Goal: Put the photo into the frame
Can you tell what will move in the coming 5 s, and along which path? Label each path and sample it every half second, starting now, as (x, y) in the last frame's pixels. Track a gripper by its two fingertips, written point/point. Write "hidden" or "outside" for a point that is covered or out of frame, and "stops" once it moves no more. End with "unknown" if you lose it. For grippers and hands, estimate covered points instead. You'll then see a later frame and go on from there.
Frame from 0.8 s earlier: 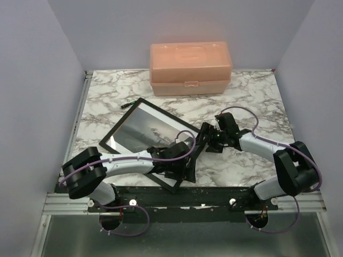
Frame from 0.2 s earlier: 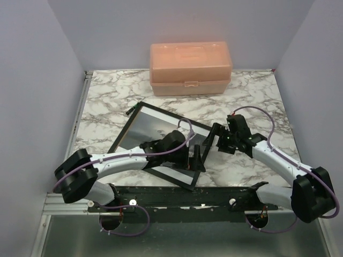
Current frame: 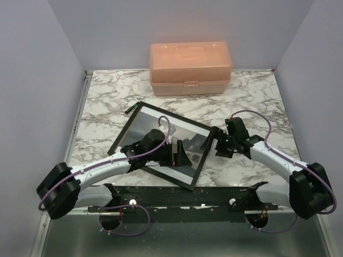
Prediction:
black picture frame with photo: (163, 142) (162, 141) (167, 143) (174, 143) (178, 143) (180, 143) (184, 143) (188, 143) (190, 144) stops
robot's left gripper: (178, 165)/(192, 164) (157, 154)/(171, 155) (141, 159)/(160, 158) (128, 156)/(147, 152) (125, 156)/(143, 151) (129, 159)/(147, 154) (138, 163)/(156, 162) (142, 165)/(160, 164) (144, 168)/(162, 165) (139, 148)/(153, 143) (121, 132)/(137, 129)
robot's right gripper: (201, 148)/(215, 154) (197, 153)/(206, 155) (204, 151)/(209, 152) (218, 144)/(223, 144) (215, 148)/(227, 151) (209, 150)/(221, 154) (216, 147)/(228, 151) (220, 147)/(233, 152) (221, 141)/(238, 147) (222, 130)/(239, 136) (229, 122)/(246, 127)

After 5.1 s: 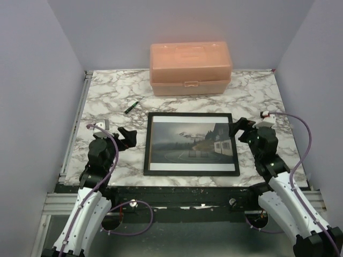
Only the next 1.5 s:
robot's left gripper: (118, 134)/(135, 130) (108, 128)/(127, 125) (104, 121)/(123, 119) (101, 116)/(120, 113)
robot's right gripper: (231, 123)/(248, 127) (233, 129)/(251, 133) (234, 121)/(252, 124) (234, 116)/(251, 119)

